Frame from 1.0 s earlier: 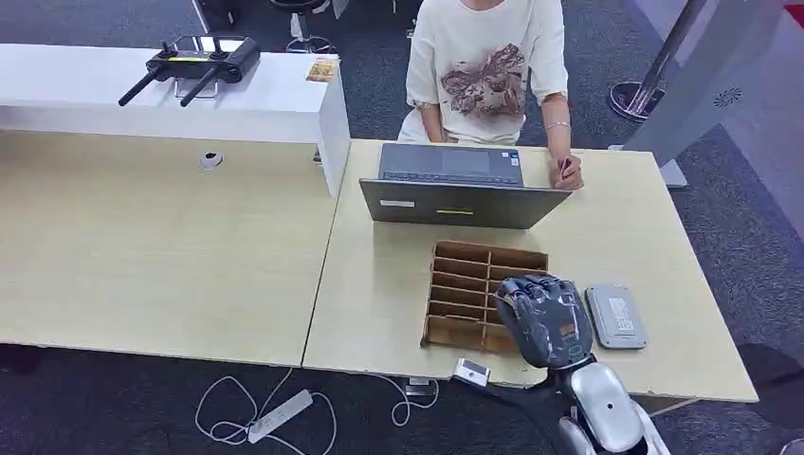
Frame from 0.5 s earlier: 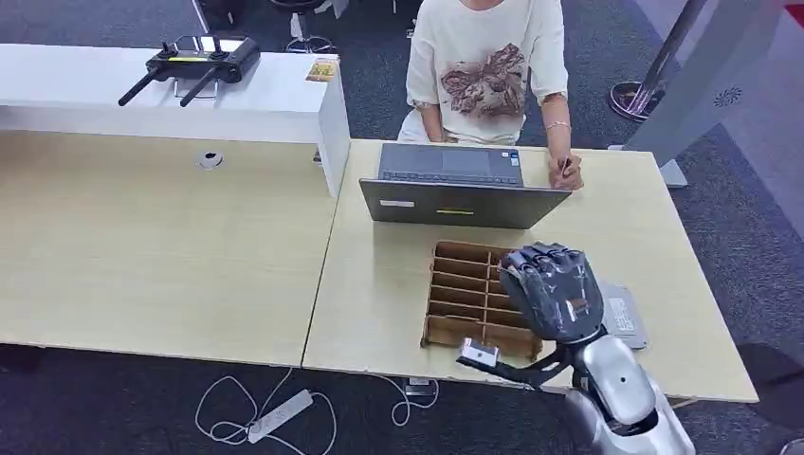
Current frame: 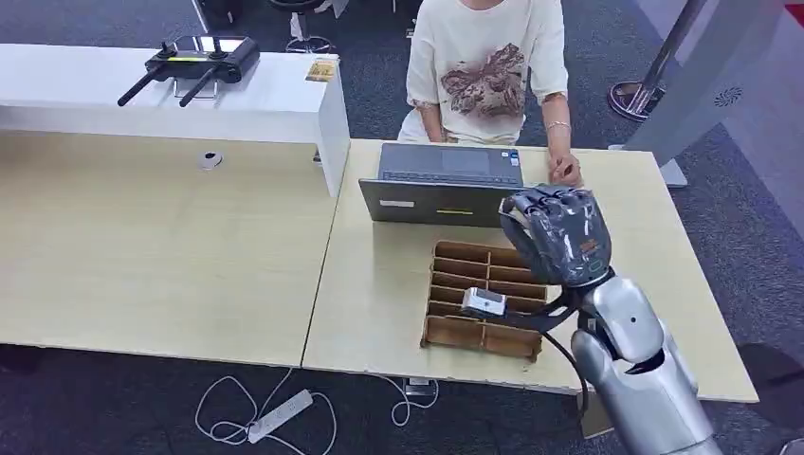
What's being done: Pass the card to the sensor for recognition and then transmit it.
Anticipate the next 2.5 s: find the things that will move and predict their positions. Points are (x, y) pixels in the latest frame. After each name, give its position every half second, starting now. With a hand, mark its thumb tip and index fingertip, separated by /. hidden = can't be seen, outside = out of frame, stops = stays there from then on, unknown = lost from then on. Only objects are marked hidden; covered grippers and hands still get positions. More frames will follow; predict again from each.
small thin card: (563, 168) hidden hidden hidden (521, 92) (524, 87)
five-fingered robot hand: (504, 217)/(506, 202) (495, 174)/(498, 154) (486, 131)/(490, 105) (493, 101)/(500, 74) (507, 90)/(515, 53) (513, 90)/(518, 39)
human hand with bracelet: (558, 172)/(567, 180) (540, 157)/(548, 165) (522, 142)/(530, 149) (502, 124)/(510, 130) (509, 98)/(517, 103) (510, 85)/(521, 92)

